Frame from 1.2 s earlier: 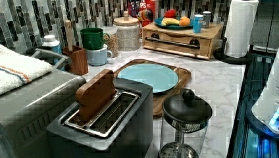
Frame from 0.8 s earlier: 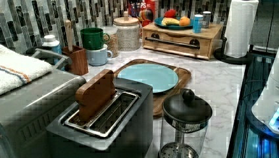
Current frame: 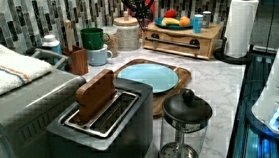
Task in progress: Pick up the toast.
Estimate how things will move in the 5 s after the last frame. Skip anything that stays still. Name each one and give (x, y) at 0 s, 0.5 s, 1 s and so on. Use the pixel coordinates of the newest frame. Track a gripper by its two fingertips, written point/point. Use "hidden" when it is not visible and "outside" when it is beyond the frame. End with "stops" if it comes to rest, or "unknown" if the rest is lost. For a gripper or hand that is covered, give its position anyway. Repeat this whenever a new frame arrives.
brown wooden toast slice: (97, 102) (97, 102) (97, 102) (97, 102) (97, 102) (97, 102) (97, 102) (95, 100) (92, 95) (96, 77) (105, 51)
black gripper with blue fingertips: (143, 31)/(146, 31) (135, 30)/(141, 30) (117, 24)/(143, 25) (103, 36)/(139, 36) (88, 47)/(124, 48) (81, 62)/(117, 65) (82, 80)/(114, 84) (92, 88)/(110, 91) (99, 86)/(107, 89) (103, 68)/(111, 71) (110, 43)/(118, 46)

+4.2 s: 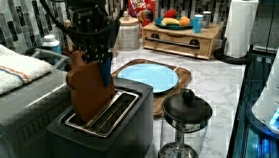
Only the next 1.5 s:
brown wooden toast slice: (91, 92) (100, 66) (109, 41) (118, 15)
black gripper with blue fingertips: (99, 83)/(106, 86) (106, 58)/(113, 61) (113, 34)/(121, 36) (120, 9)/(128, 12)

